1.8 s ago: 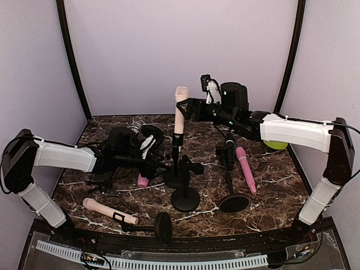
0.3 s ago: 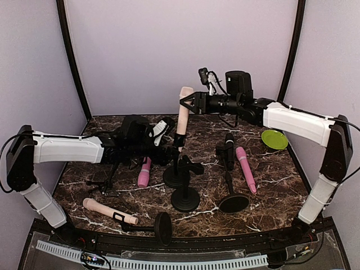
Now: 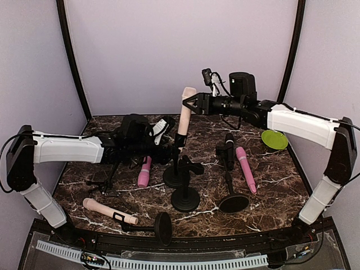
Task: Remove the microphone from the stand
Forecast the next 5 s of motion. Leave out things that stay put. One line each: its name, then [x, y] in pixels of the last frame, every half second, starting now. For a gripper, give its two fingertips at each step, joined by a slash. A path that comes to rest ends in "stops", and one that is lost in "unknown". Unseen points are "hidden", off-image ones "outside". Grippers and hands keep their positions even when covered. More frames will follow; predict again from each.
beige microphone: [186, 117] [189, 117] [191, 118] [194, 118] [196, 119] [198, 120] [199, 120] [198, 120] [199, 121] stops
robot's left gripper: [168, 141]/[179, 152] [175, 144]/[179, 147] [176, 144]/[179, 148] [177, 145]/[181, 149] stops
robot's right gripper: [183, 103]/[192, 103] [184, 103]/[194, 103] [186, 99]/[193, 99] [191, 101]/[198, 100] [195, 102]/[202, 101] [198, 101]/[207, 102] [199, 101]/[207, 103] [198, 104]/[204, 103] [200, 104]/[206, 103] [203, 103]/[210, 105] [206, 103]/[211, 104]

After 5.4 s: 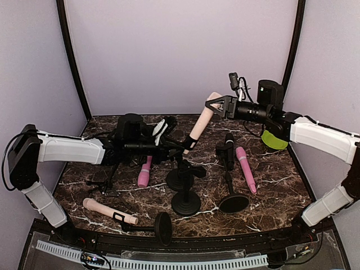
beige microphone: [202, 121] [204, 121] [205, 120] [206, 120] [208, 119] [214, 111] [242, 100] [263, 134] [270, 162] [264, 164] [258, 165]
robot's left gripper: [180, 146]/[182, 150] [180, 145]/[182, 149] [180, 146]/[182, 150] [180, 146]/[182, 151] [180, 147]/[183, 151] [180, 148]/[182, 152] [179, 148]/[181, 152] [168, 132]/[178, 143] [132, 113]/[144, 119] [129, 128]/[142, 135] [128, 128]/[141, 135]
robot's right gripper: [208, 103]/[213, 104] [209, 103]/[215, 105] [210, 104]/[214, 104] [211, 104]/[217, 105] [213, 103]/[220, 105] [220, 97]/[225, 98] [242, 79]/[250, 79] [263, 118]/[274, 118] [264, 141]/[275, 140] [253, 147]/[263, 146] [246, 147]/[255, 149]

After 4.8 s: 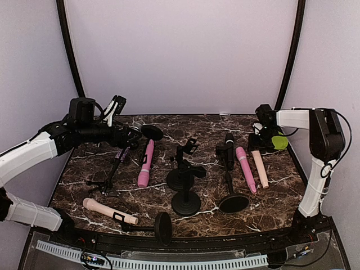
beige microphone: [259, 165] [255, 164] [252, 163] stops
black microphone: [229, 151] [229, 151] [229, 151] [229, 151] [229, 151] [229, 151] [229, 151] [228, 141] [236, 111] [244, 68] [241, 62]
tall black microphone stand: [230, 183] [230, 183] [230, 183] [230, 183] [230, 183] [230, 183] [230, 183] [231, 177] [234, 153] [235, 119] [232, 117]
robot's left gripper: [128, 128]/[141, 135] [128, 128]/[141, 136] [127, 128]/[141, 136] [124, 128]/[137, 136] [118, 123]/[133, 130] [117, 123]/[132, 131] [117, 123]/[132, 130] [116, 123]/[131, 130] [140, 103]/[154, 113] [203, 103]/[217, 111] [226, 107]/[236, 112]
robot's right gripper: [248, 150]/[257, 150] [245, 149]/[254, 151] [242, 147]/[252, 150] [246, 136]/[259, 140] [228, 153]/[243, 156] [218, 175]/[233, 178] [218, 183]/[228, 184] [224, 179]/[228, 180] [228, 154]/[232, 154] [227, 124]/[231, 123] [223, 123]/[226, 121]

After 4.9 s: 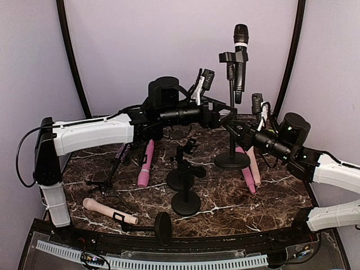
black microphone: [240, 62] [243, 65] [245, 74] [244, 78] [242, 77] [241, 76] [242, 76] [249, 74] [250, 68] [247, 62] [244, 56]
tall black microphone stand: [232, 117] [231, 119] [230, 127] [228, 130] [227, 130] [226, 129] [225, 130] [229, 125] [228, 118] [225, 112] [223, 109]
robot's left gripper: [225, 106]/[236, 112] [233, 110]/[235, 111] [233, 119]/[234, 120] [231, 124]/[233, 125] [229, 121]/[230, 122] [228, 121]/[229, 123] [228, 122]/[229, 123] [222, 115]/[230, 123] [212, 128]/[221, 137] [215, 129]/[225, 138] [221, 133]/[223, 135]
robot's right gripper: [224, 122]/[227, 121] [223, 126]/[226, 124] [227, 126]/[237, 121] [225, 129]/[233, 125] [226, 131]/[234, 127] [221, 134]/[227, 130] [218, 133]/[222, 131] [221, 129]/[224, 128] [221, 108]/[225, 107] [215, 110]/[219, 109] [215, 110]/[217, 109]

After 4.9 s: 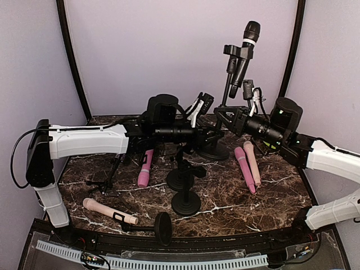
black microphone: [244, 58] [245, 51] [244, 51] [229, 47] [223, 47] [224, 50] [224, 51] [219, 48] [222, 50] [226, 46] [228, 40]
tall black microphone stand: [223, 108] [221, 111] [217, 115] [208, 108] [204, 105] [204, 106] [204, 107] [202, 104] [203, 105] [204, 107] [204, 110]
robot's left gripper: [220, 132]/[222, 134] [221, 139]/[222, 141] [219, 146]/[218, 149] [211, 130]/[212, 133] [203, 131]/[205, 133] [203, 130]/[205, 133] [205, 132]/[207, 134] [203, 129]/[206, 132] [204, 130]/[207, 132] [207, 131]/[208, 134] [208, 141]/[206, 144]
robot's right gripper: [214, 110]/[217, 109] [214, 116]/[214, 114] [224, 110]/[223, 104] [223, 107]/[225, 103] [210, 113]/[213, 112] [206, 112]/[209, 111] [202, 112]/[206, 111] [199, 109]/[202, 108] [194, 109]/[198, 108] [197, 111]/[199, 109] [199, 119]/[198, 115]

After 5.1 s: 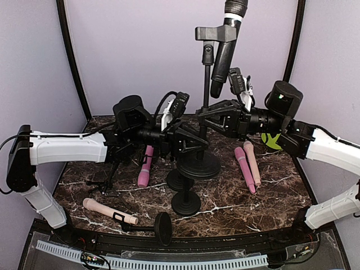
black microphone: [228, 41] [214, 35] [202, 35] [202, 35] [204, 38] [212, 44] [222, 45] [218, 37] [208, 38] [201, 43] [203, 44]
tall black microphone stand: [204, 110] [195, 104] [190, 96] [190, 96] [190, 98] [193, 104] [197, 110] [195, 106] [191, 100] [188, 100] [188, 101]
robot's left gripper: [208, 141]/[207, 144] [201, 131]/[201, 134] [195, 120]/[196, 122] [195, 120]/[196, 123] [195, 122]/[197, 124] [196, 128]/[198, 131] [202, 142]/[200, 145] [200, 136]/[199, 139] [197, 126]/[198, 129] [192, 124]/[194, 126] [192, 125]/[194, 127]
robot's right gripper: [199, 119]/[198, 115] [209, 119]/[209, 112] [197, 111]/[203, 108] [183, 110]/[191, 107] [183, 105]/[192, 102] [188, 110]/[192, 108] [196, 122]/[195, 118] [212, 120]/[207, 109] [213, 106]/[215, 99] [186, 108]/[193, 105] [181, 107]/[188, 105]

